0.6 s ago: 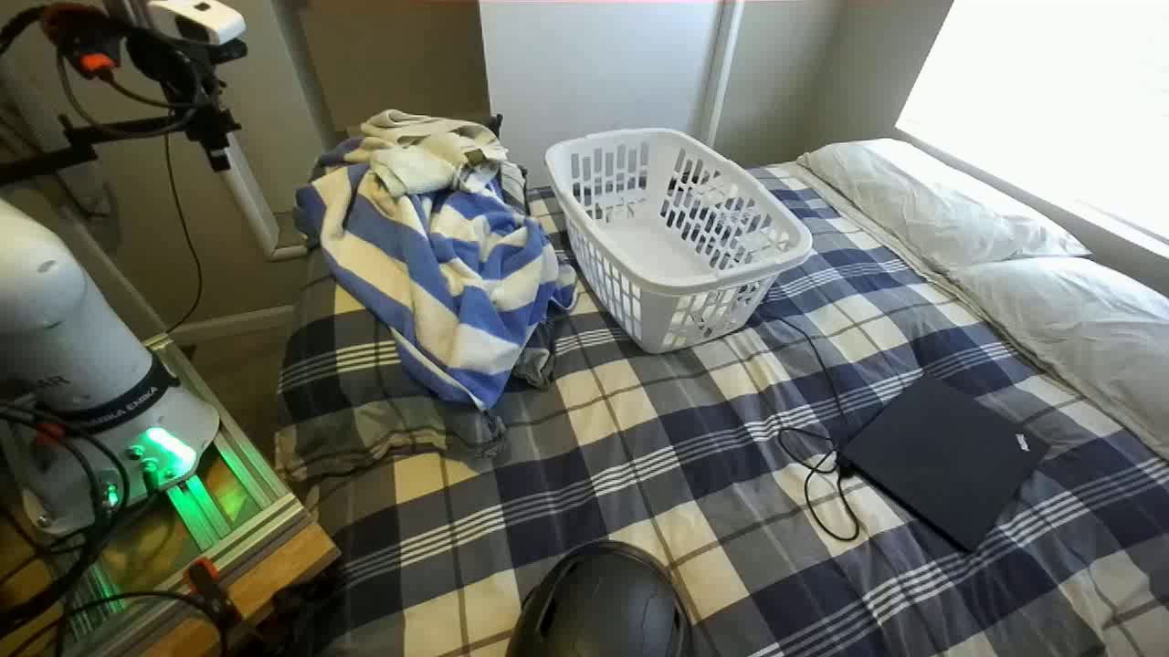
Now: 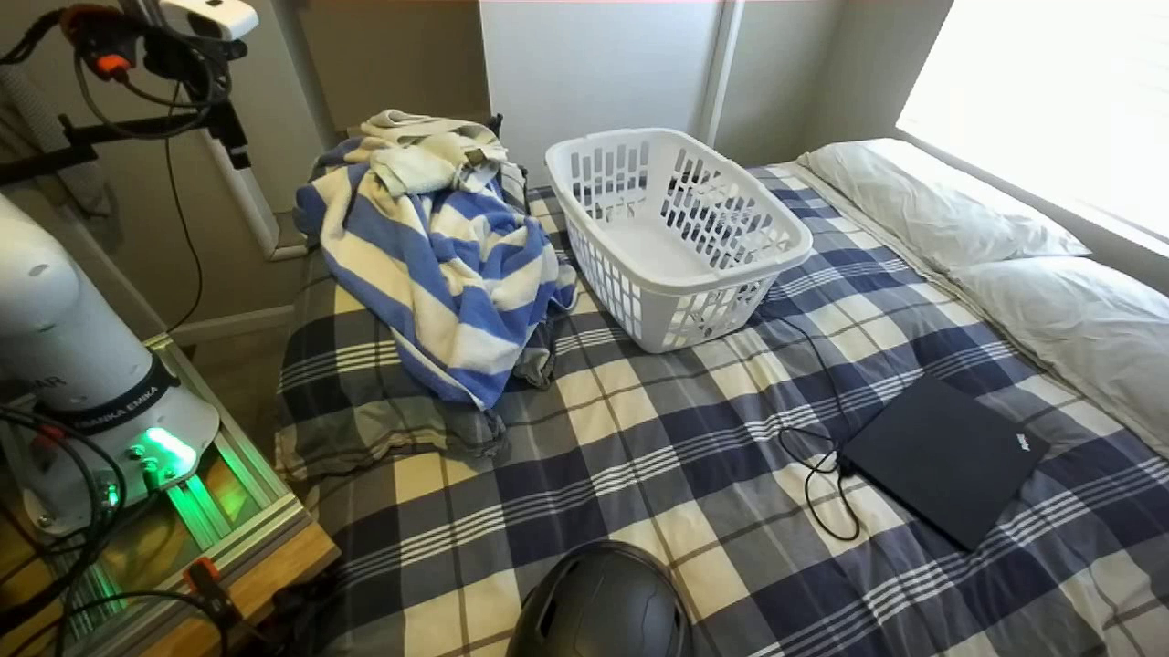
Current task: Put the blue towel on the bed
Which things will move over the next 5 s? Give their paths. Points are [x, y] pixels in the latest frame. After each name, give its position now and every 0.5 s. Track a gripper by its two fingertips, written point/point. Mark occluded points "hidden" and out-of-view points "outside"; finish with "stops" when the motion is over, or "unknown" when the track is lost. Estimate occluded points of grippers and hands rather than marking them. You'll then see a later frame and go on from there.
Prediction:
light blue towel: [417, 166] [417, 166] [417, 166] [417, 166] [417, 166] [417, 166] [416, 168] [414, 167] [412, 156] [422, 176] [452, 232]
gripper: [243, 166]/[223, 139] [310, 155]/[290, 136] [365, 148]/[339, 146] [388, 154]/[360, 153] [390, 161]/[372, 160] [394, 161]/[375, 160] [399, 162]/[382, 160] [397, 160]/[394, 159] [397, 126]/[396, 126] [398, 98]/[397, 97] [402, 130]/[402, 128]

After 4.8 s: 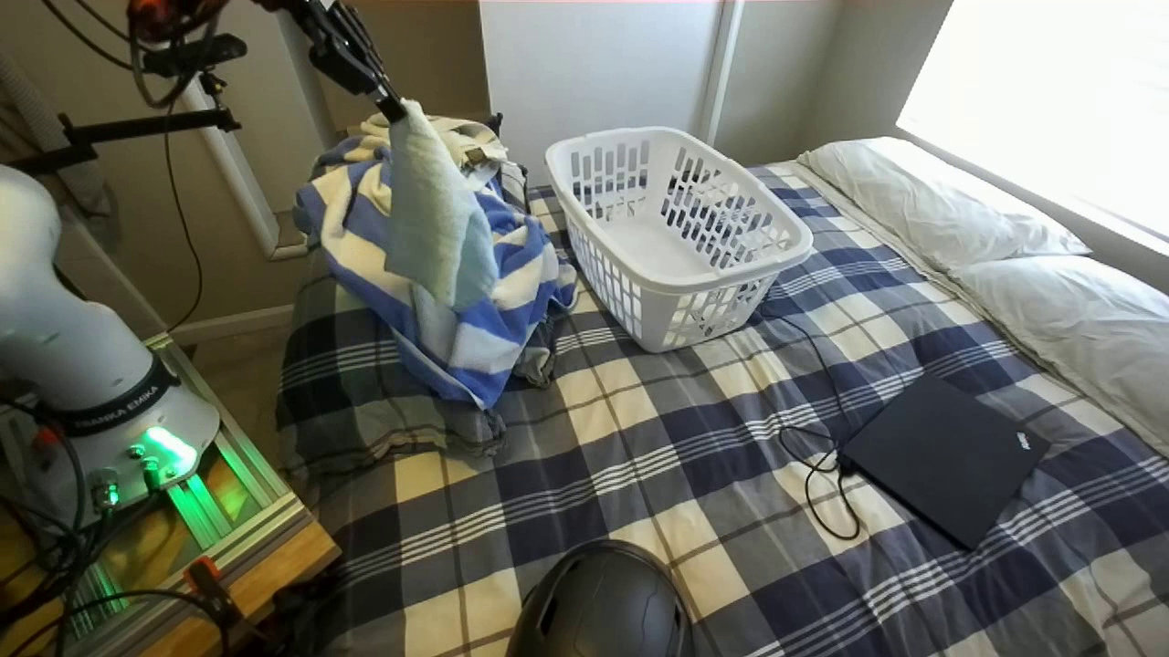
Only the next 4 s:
light blue towel: [437, 217] [475, 254] [513, 290] [569, 350] [622, 443] [630, 447] stops
gripper: [401, 118]/[402, 116] [402, 129]/[402, 127] [458, 167]/[459, 164] [560, 266]/[562, 263] [620, 358]/[623, 356] [641, 350]/[652, 342] [616, 311]/[648, 283] [560, 325]/[595, 293] [561, 333]/[578, 293]

